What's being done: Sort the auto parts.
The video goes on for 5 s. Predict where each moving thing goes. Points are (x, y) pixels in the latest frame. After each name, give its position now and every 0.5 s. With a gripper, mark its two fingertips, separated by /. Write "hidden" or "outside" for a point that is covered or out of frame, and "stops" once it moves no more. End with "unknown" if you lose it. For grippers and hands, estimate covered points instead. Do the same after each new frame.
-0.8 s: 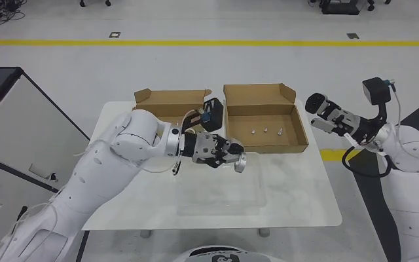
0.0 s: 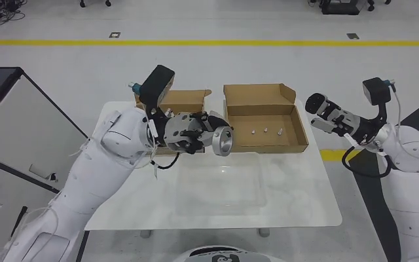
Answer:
large silver metal ring: (223, 141) (210, 132) (191, 120) (170, 109) (194, 118) (121, 93) (191, 113) (149, 103) (165, 99) (175, 99) (183, 101)
robot's left gripper: (232, 131)/(232, 132) (229, 128)/(229, 129) (206, 108)/(205, 108) (187, 98)/(186, 98) (207, 106)/(207, 107) (141, 80)/(140, 81) (202, 102)/(201, 103) (166, 91)/(165, 92) (171, 92)/(170, 93) (208, 84)/(208, 84) (218, 91)/(218, 91)

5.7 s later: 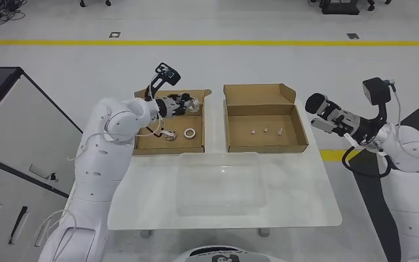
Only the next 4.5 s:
large silver metal ring: (193, 105) (166, 118) (155, 130) (149, 129) (148, 132) (151, 134) (155, 135) (155, 135) hidden (155, 135)
robot's left gripper: (190, 102)/(190, 102) (162, 116)/(163, 116) (151, 128)/(151, 129) (143, 127)/(143, 127) (145, 132)/(145, 132) (144, 132)/(150, 135) (134, 121)/(161, 133) (157, 105)/(183, 120) (183, 115)/(199, 139) (191, 128)/(196, 167)

